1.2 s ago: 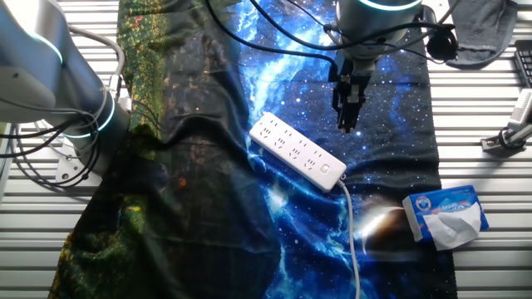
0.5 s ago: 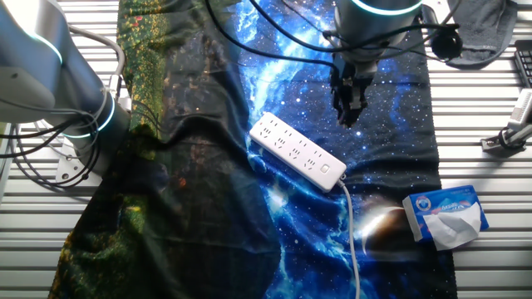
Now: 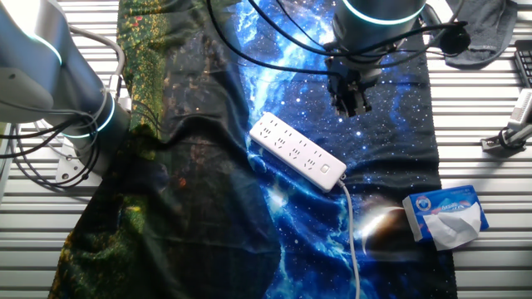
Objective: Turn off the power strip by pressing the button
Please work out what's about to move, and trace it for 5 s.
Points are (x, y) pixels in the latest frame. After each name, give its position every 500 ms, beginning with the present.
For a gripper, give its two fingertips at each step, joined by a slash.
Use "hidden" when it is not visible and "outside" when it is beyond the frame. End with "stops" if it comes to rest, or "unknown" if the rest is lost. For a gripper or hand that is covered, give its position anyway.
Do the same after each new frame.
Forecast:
gripper: (336, 103)/(340, 114) (338, 108)/(338, 108) (339, 112)/(339, 112) (345, 126)/(350, 132) (349, 144)/(358, 153) (342, 146)/(362, 166) (343, 148)/(363, 169) (346, 151)/(359, 166) (347, 152)/(360, 166) (347, 152)/(362, 166) (342, 150)/(364, 168)

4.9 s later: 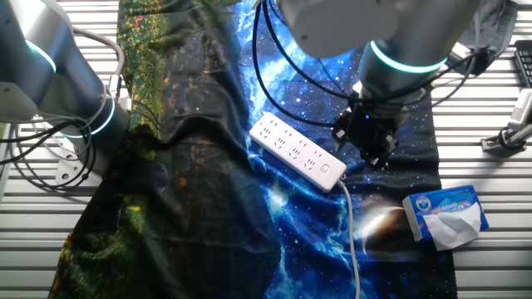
gripper: (342, 150)/(364, 168) (343, 150)/(365, 169) (342, 152)/(364, 171) (336, 162)/(358, 180) (330, 168)/(351, 185) (330, 171)/(350, 188) (326, 169)/(346, 186) (326, 170)/(346, 187) (326, 171)/(346, 187) (329, 163)/(350, 181) (334, 160)/(349, 173)

